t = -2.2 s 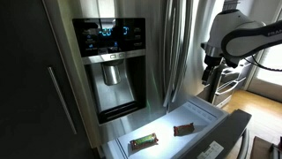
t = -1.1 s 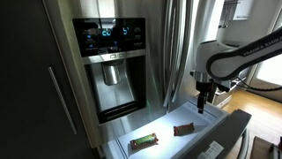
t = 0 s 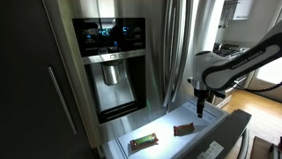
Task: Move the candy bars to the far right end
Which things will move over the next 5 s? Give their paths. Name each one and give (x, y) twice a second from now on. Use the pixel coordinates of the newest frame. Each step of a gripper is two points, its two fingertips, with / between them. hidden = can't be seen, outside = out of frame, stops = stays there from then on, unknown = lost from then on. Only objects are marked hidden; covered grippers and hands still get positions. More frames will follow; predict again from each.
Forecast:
gripper: (202, 108)/(200, 117) (199, 117)/(199, 126) (198, 118)/(198, 128) (198, 118)/(197, 128) (198, 118)/(197, 128) (198, 118)/(197, 128) (198, 118)/(197, 128) (198, 118)/(197, 128) (198, 118)/(197, 128) (192, 120)/(193, 130) (187, 123)/(189, 134)

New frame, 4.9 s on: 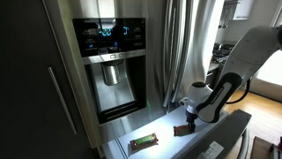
green and red candy bar: (184, 129) (185, 129) (187, 128) (192, 123) (200, 113) (211, 109) (224, 110) (232, 113) (238, 115) stops
gripper: (188, 122)/(190, 133) (188, 126)/(189, 134) (190, 126)/(190, 129) (197, 122)/(197, 123) (206, 114)/(205, 115) (215, 108)/(214, 109) (231, 109)/(230, 110) (243, 113)/(241, 113) (246, 116)/(241, 117) (250, 114)/(238, 117) (237, 106)/(226, 112)

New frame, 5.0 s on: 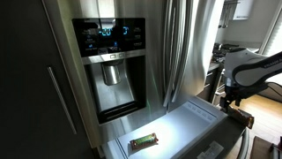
gripper: (237, 106)/(226, 112) (216, 109)/(209, 118) (213, 110)/(206, 121) (199, 112)/(191, 120) (189, 123)/(181, 131) (187, 124)/(179, 131) (173, 132)/(164, 139) (166, 137)/(156, 143) (161, 136)/(152, 142) (160, 138)/(151, 143) (156, 141)/(150, 145)

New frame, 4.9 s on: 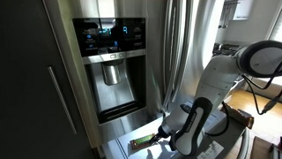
green and red candy bar: (144, 141) (142, 142) (144, 141) (154, 141) (164, 136) (168, 127) (179, 127) (195, 129) (203, 129) (212, 133) (222, 137)
gripper: (156, 140)/(150, 145) (153, 143)/(152, 145) (155, 143)/(154, 143) (166, 142)/(165, 142) (172, 133)/(172, 133) (174, 121)/(173, 121) (183, 117)/(183, 118) (200, 121)/(199, 121) (213, 122)/(213, 122) (230, 133)/(230, 134) (241, 144)/(241, 144)

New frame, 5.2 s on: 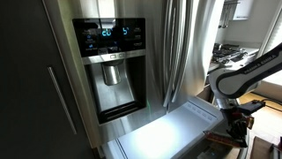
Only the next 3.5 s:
gripper: (245, 146)/(244, 147) (248, 144)/(244, 147) (245, 132)/(236, 140) (235, 114)/(224, 121) (235, 110)/(223, 115) (242, 97)/(232, 103) (253, 79)/(244, 85) (249, 73)/(241, 78)

